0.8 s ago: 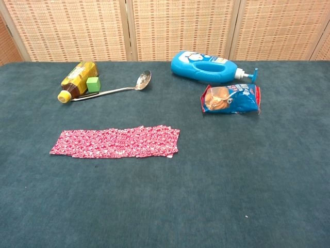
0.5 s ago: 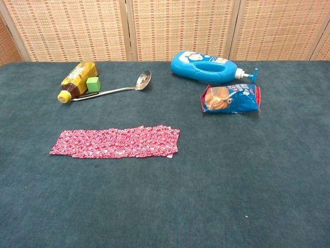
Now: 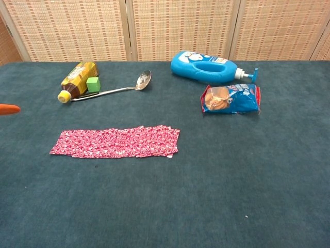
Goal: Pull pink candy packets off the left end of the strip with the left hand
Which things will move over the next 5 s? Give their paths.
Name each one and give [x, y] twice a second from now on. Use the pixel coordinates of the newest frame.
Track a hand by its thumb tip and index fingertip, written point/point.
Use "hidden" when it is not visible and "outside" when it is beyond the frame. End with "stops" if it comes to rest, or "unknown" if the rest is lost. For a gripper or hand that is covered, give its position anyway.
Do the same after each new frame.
pink patterned packet: [65, 143] [65, 143] [65, 143] [65, 143] [64, 142] [51, 138] [41, 135] [35, 135] stops
left robot hand: [0, 132]/[20, 110] [35, 145]/[71, 128] [46, 149]/[80, 134] [48, 155]/[80, 142] [43, 155]/[71, 149] [29, 152]/[57, 146] [13, 148]/[41, 144] [17, 144]/[48, 130] [48, 159]/[81, 145] [48, 160]/[80, 147] [42, 159]/[74, 147]

